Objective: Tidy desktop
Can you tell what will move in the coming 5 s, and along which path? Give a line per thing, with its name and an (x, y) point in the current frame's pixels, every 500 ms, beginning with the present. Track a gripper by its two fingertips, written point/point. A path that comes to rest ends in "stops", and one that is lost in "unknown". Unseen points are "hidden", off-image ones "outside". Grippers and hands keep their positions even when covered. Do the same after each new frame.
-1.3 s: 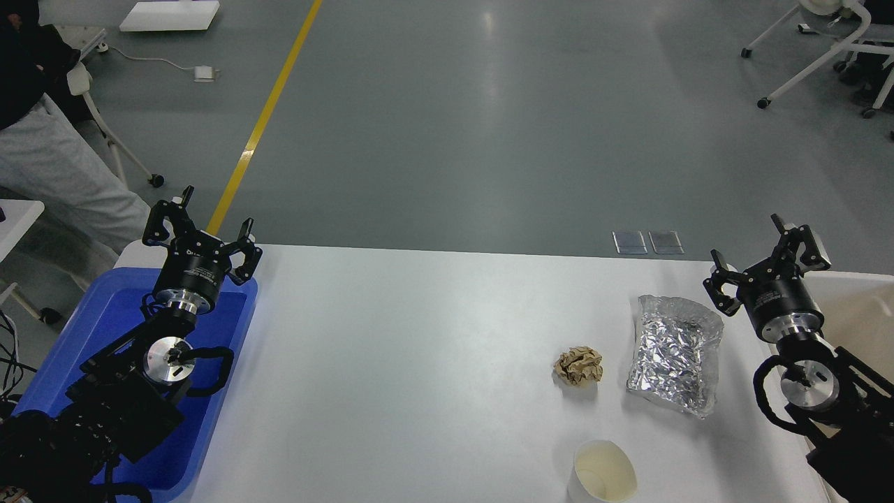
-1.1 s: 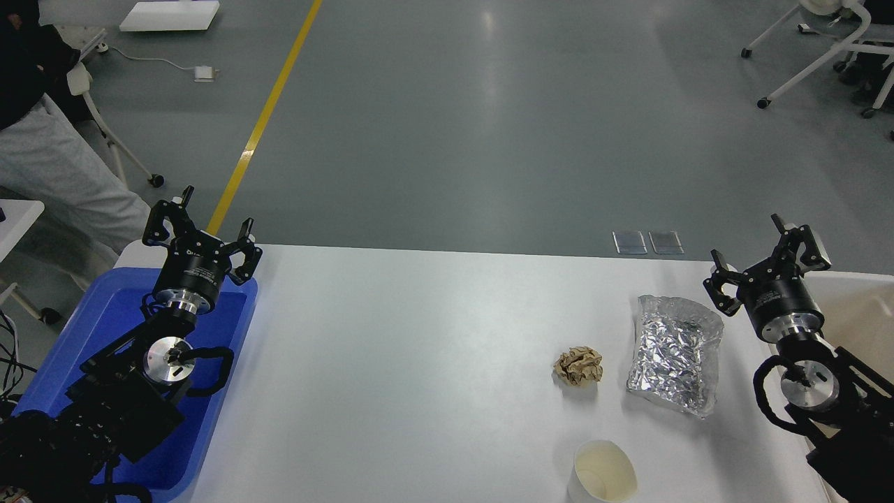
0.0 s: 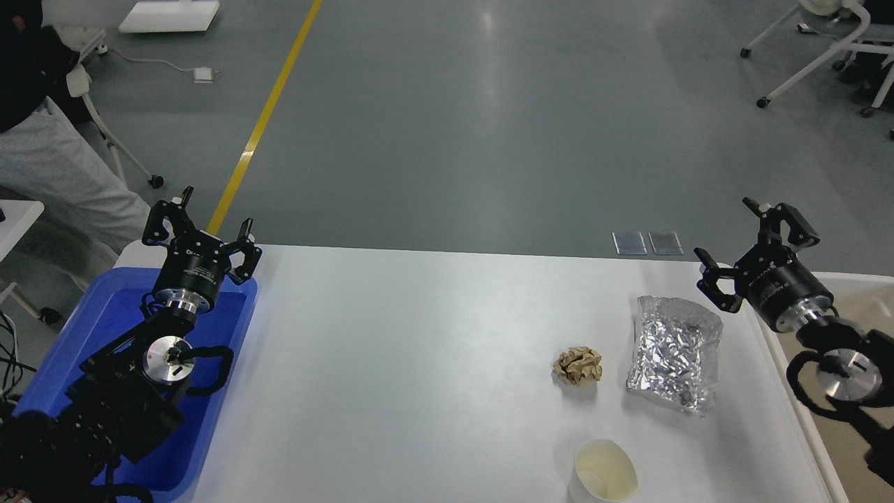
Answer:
white paper cup: (601, 478) (601, 478) (601, 478) (601, 478) (601, 478) (601, 478) (601, 478) (599, 476) (601, 460) (615, 443) (671, 356)
robot's right gripper: (755, 198)/(709, 241) (652, 221)/(659, 266) (609, 298)/(644, 307) (606, 404)/(643, 383) (586, 442)/(621, 415) (576, 459)/(611, 431) (581, 459)/(609, 437) (589, 443)/(590, 443) (588, 449)/(588, 449) (620, 400)/(620, 400) (676, 302)/(676, 302)

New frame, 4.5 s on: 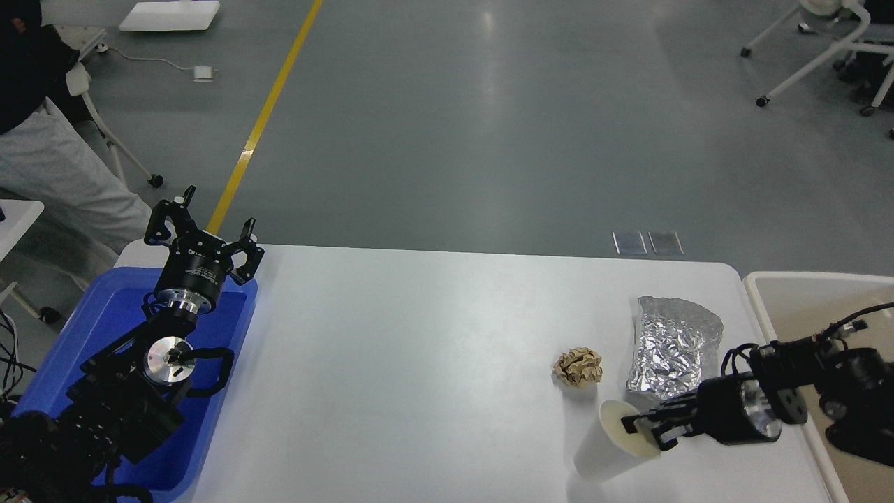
white paper cup: (616, 442) (675, 350) (729, 275) (782, 257) (848, 250) (882, 278) (884, 334) (881, 371) (879, 390) hidden hidden
robot's right gripper: (624, 394)/(624, 394) (681, 296)/(681, 296) (726, 244)/(726, 244) (794, 231)/(794, 231) (890, 233)/(890, 233) outside outside outside outside outside outside

